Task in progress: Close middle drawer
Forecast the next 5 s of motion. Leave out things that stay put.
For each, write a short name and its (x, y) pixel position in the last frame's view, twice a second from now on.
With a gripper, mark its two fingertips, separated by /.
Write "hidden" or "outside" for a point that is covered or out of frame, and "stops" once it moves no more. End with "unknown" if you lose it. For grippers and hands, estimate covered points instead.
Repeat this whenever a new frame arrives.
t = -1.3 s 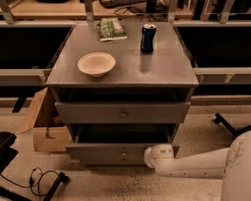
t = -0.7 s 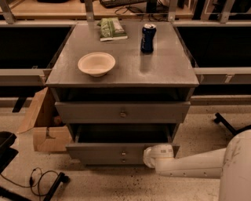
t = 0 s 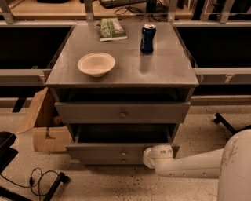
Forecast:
gray drawer with round knob: (123, 146) (123, 146) (123, 146) (123, 142) (123, 141) stops
robot gripper: (147, 152)/(149, 160) (147, 152)/(149, 161) (145, 150)/(147, 171) (143, 147)/(149, 175) (142, 146)/(147, 172) (144, 144)/(147, 160) (146, 141)/(147, 148) (146, 141)/(147, 147) (146, 143)/(147, 149) (156, 157)/(158, 163) (177, 170)/(178, 175)

